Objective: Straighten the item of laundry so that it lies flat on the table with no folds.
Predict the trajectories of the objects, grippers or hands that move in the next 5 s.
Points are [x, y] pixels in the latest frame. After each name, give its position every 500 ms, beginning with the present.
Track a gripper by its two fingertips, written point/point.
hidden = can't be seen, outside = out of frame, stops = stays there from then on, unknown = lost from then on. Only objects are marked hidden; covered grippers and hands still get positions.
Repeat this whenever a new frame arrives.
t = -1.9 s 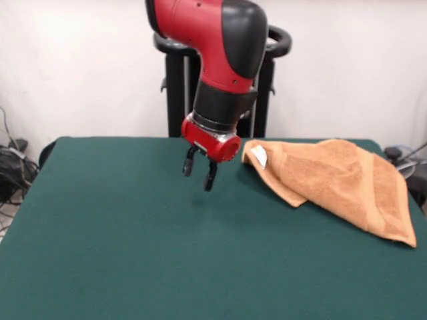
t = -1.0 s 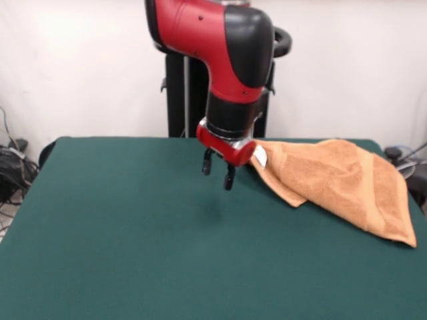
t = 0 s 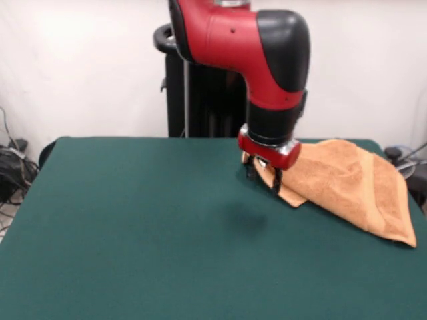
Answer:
orange towel: [339, 183] [339, 183] [339, 183] [339, 183] [340, 182] [338, 183] [322, 189] [289, 198] [252, 203] [258, 205] [254, 206]
black two-finger gripper: [250, 179]/[275, 195] [273, 185]/[299, 196] [277, 195]/[302, 205] [279, 195]/[303, 204] [291, 194]/[305, 200] [280, 199]/[291, 205] [247, 209]/[259, 215] [203, 211]/[215, 217] [158, 200]/[171, 205] [169, 194]/[183, 199] [155, 197]/[169, 203]

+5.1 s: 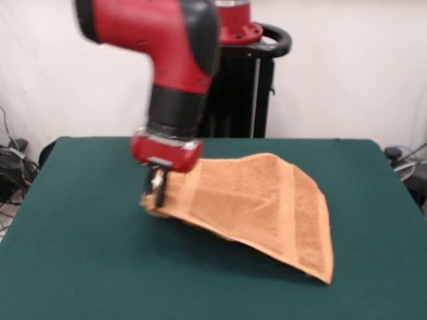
orange towel: [251, 206] [211, 219] [212, 228] [200, 230] [186, 229] [183, 237] [181, 239] [181, 239] [181, 239] [184, 237] [190, 232]
black two-finger gripper: [145, 200]/[159, 207] [108, 205]/[123, 212] [133, 221]/[150, 229] [97, 230]/[113, 238] [76, 228]/[97, 237] [90, 204]/[119, 216] [125, 181]/[157, 194] [149, 195]/[180, 205] [179, 208]/[207, 215] [181, 205]/[209, 212] [193, 196]/[219, 203]

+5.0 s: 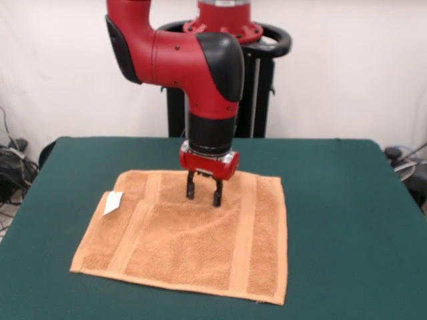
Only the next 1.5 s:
orange towel: [189, 233] [197, 224] stops
black two-finger gripper: [190, 199]/[217, 206] [217, 173]/[242, 180] [238, 150]/[262, 156] [233, 141]/[257, 147]

